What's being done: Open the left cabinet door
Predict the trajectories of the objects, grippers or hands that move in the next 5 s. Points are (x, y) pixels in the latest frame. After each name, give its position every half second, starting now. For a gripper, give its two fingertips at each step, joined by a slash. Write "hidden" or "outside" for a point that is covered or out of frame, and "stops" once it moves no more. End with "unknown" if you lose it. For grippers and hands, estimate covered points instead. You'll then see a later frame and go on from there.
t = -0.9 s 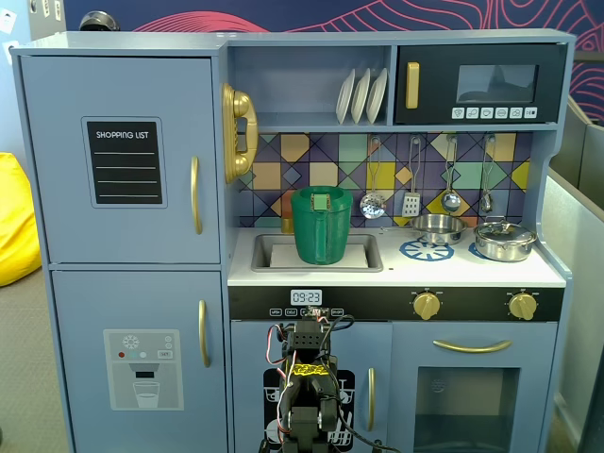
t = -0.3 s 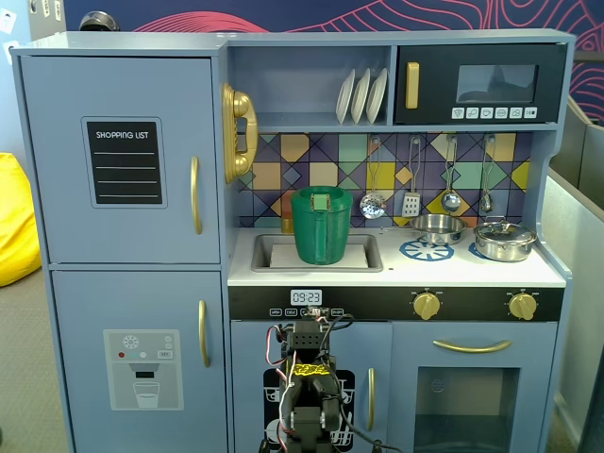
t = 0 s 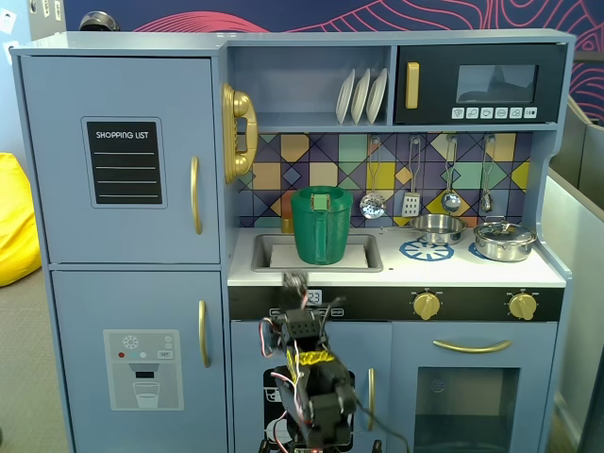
blue cabinet door with shopping list: (126, 160) (126, 160) (126, 160) (125, 161) (120, 165) (115, 168) (115, 168) (98, 175) (73, 182) stops
gripper: (289, 350)/(277, 349) (236, 238)/(220, 245) (211, 195)/(192, 203) (179, 204)/(163, 213) (156, 216)/(145, 227) (194, 207)/(183, 218) (241, 219)/(230, 226) (166, 219)/(158, 229) (217, 236)/(212, 239) (308, 346)/(304, 346) (317, 402)/(316, 402)

